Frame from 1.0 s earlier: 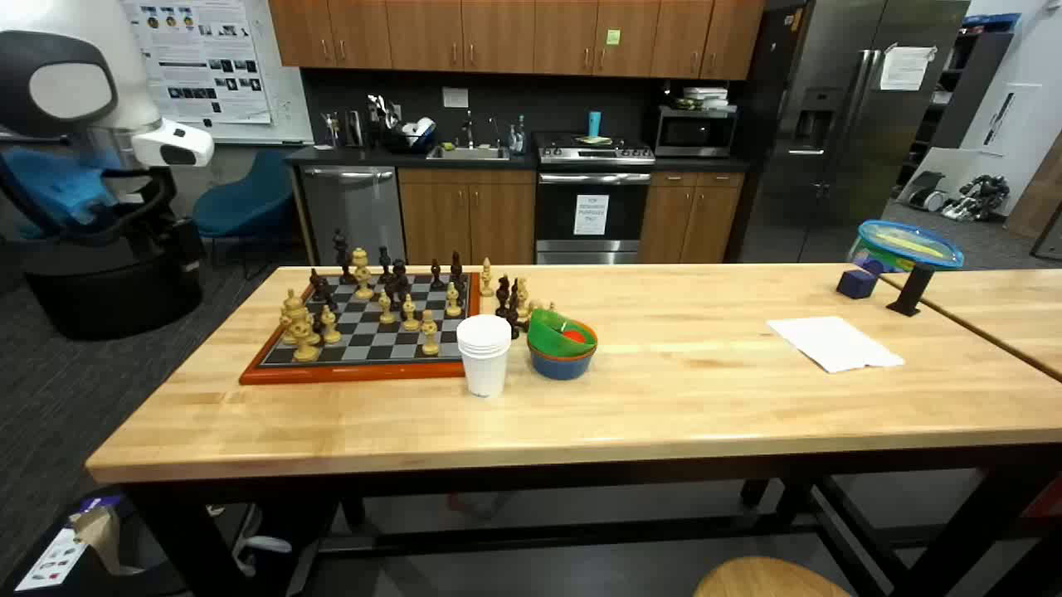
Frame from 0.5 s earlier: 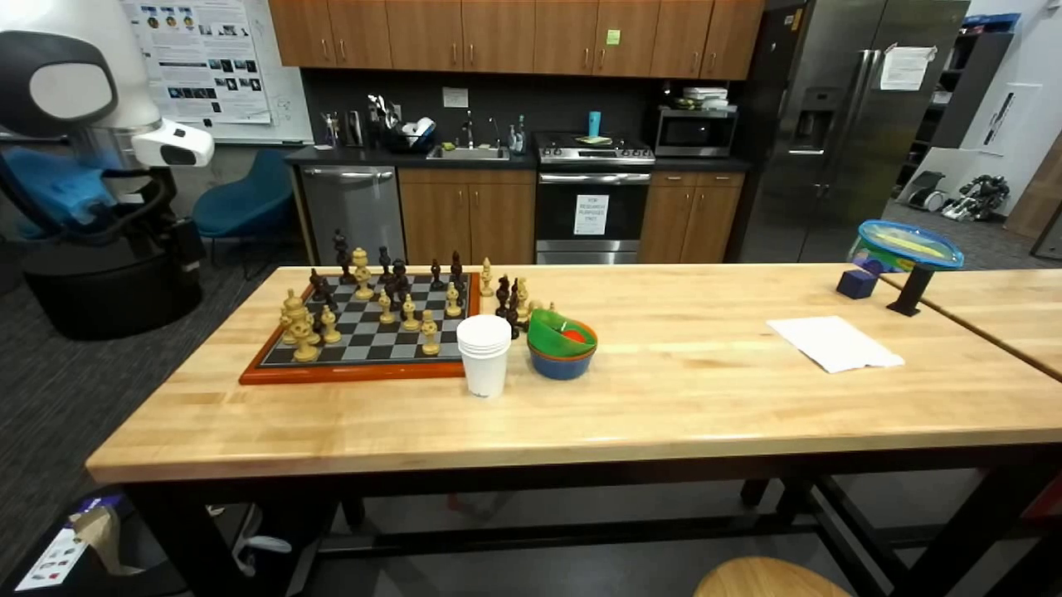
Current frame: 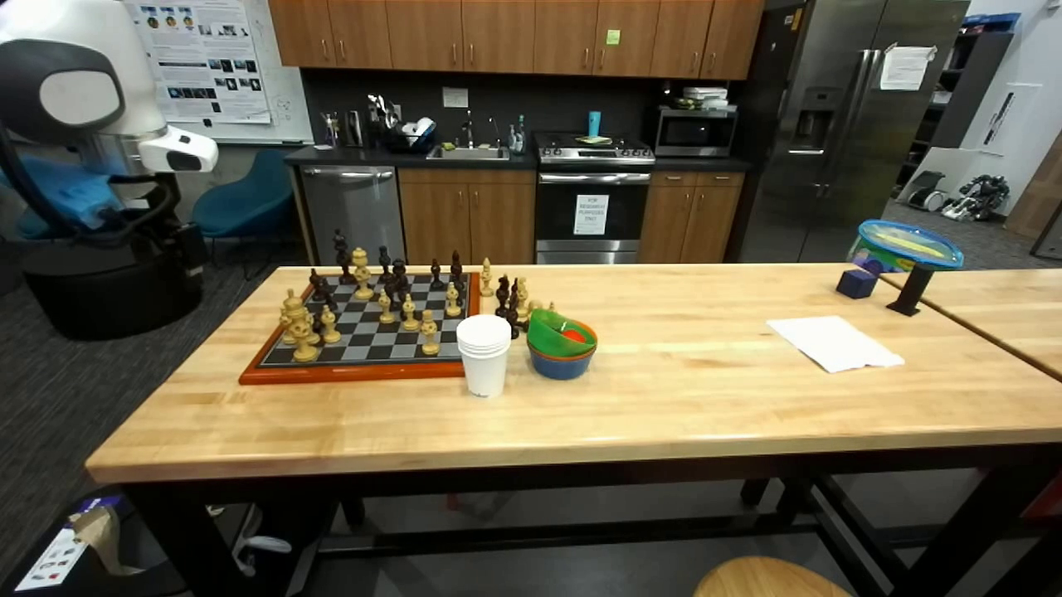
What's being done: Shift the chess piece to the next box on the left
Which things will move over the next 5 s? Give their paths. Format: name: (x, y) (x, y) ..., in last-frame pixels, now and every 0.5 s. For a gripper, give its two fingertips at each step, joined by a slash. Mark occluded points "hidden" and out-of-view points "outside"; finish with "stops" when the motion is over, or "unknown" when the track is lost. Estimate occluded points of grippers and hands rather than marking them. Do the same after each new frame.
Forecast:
black two-finger gripper: (138, 290)/(196, 277) (149, 286)/(208, 272) (167, 262)/(225, 251) (185, 243)/(243, 233) (196, 249)/(256, 237) (207, 255)/(268, 243) (211, 262)/(272, 249) (214, 270)/(275, 255) (226, 291)/(286, 283) (243, 304)/(302, 296) (250, 309)/(310, 302)

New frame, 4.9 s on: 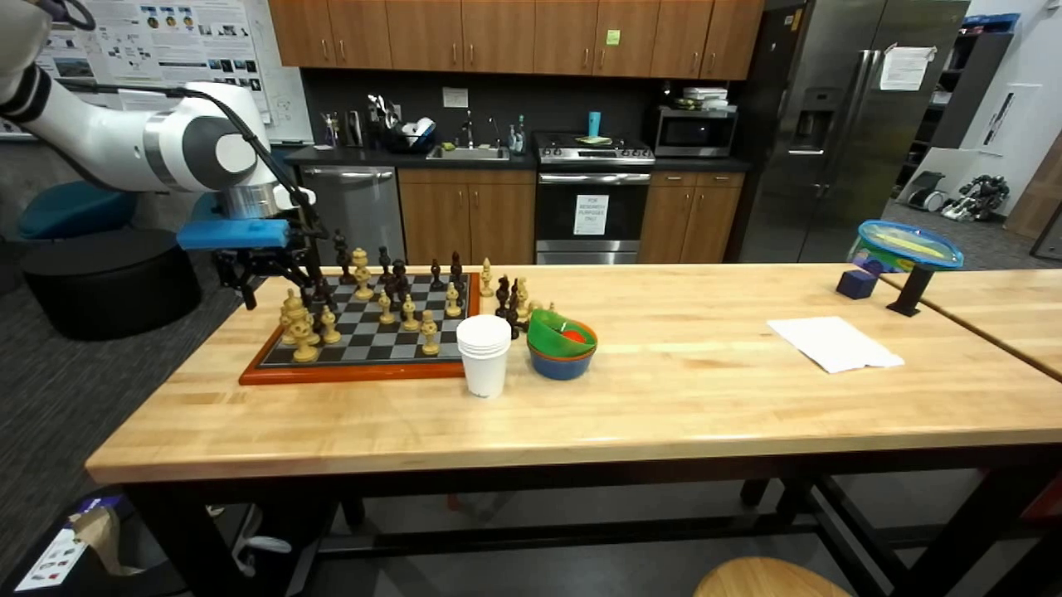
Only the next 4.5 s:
black two-finger gripper: (251, 308)/(310, 302) (248, 310)/(309, 303) (242, 312)/(304, 305) (242, 315)/(297, 308) (257, 319)/(280, 317) (263, 311)/(281, 309) (269, 305)/(285, 303) (277, 309)/(294, 307) (281, 309)/(305, 307) (280, 308)/(312, 305)

